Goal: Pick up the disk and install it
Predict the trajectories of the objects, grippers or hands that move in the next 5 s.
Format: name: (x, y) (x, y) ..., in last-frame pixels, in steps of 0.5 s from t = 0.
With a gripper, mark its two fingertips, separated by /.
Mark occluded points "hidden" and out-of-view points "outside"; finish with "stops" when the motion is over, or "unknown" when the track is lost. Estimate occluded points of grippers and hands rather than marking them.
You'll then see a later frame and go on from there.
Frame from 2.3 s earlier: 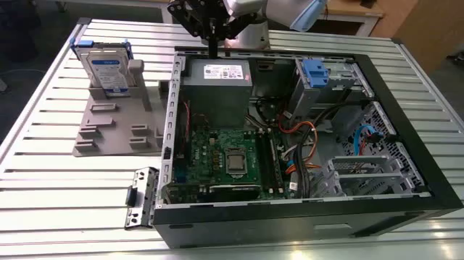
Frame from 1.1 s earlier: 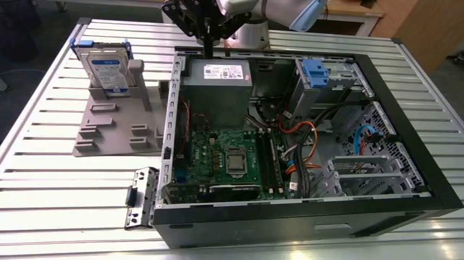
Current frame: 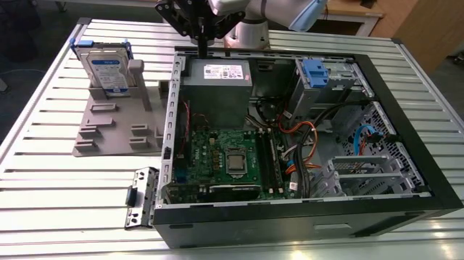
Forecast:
gripper: (205, 58)/(205, 58) (202, 58)/(202, 58) (199, 58)/(199, 58) (196, 58)/(196, 58) (194, 58)/(194, 58) (192, 58)/(191, 58) (189, 58)/(188, 58) (186, 58)/(186, 58) (183, 58)/(183, 58) (180, 58)/(180, 58) (177, 58)/(177, 58)

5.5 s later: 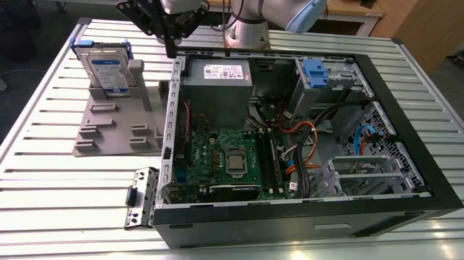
gripper: (175, 58)/(174, 58) (173, 58)/(172, 58) (171, 58)/(171, 58) (169, 58)/(169, 58) (167, 58)/(167, 58) (165, 58)/(165, 58) (163, 58)/(163, 58) (161, 58)/(161, 58) (159, 58)/(159, 58) (157, 58)/(157, 58) (155, 58)/(155, 58)

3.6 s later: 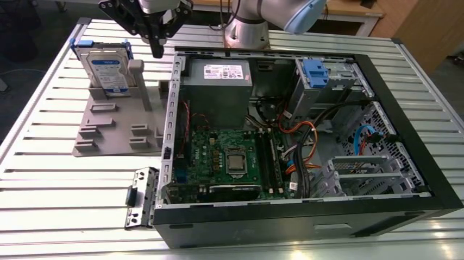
gripper: (161, 58)/(161, 58) (159, 58)/(159, 58) (157, 58)/(157, 58) (155, 58)/(155, 58) (153, 58)/(153, 58) (152, 58)/(152, 58) (149, 58)/(149, 58) (146, 58)/(146, 58) (144, 59)/(144, 59) (142, 59)/(142, 59) (140, 59)/(140, 59)

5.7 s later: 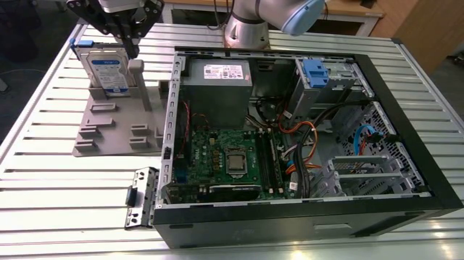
gripper: (136, 59)/(136, 59) (135, 59)/(135, 59) (135, 59)/(135, 59) (134, 59)/(133, 59) (130, 59)/(130, 59) (127, 58)/(127, 58) (124, 58)/(124, 58) (121, 58)/(121, 58) (118, 58)/(118, 58) (115, 58)/(115, 58) (113, 58)/(113, 58)

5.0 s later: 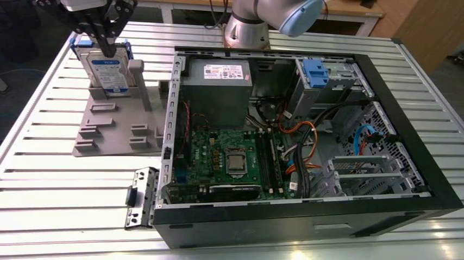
gripper: (113, 58)/(113, 58) (111, 58)/(111, 58) (109, 58)/(109, 58) (107, 59)/(107, 59) (105, 59)/(104, 59) (102, 59)/(102, 59) (100, 59)/(99, 59) (96, 59)/(96, 59) stops

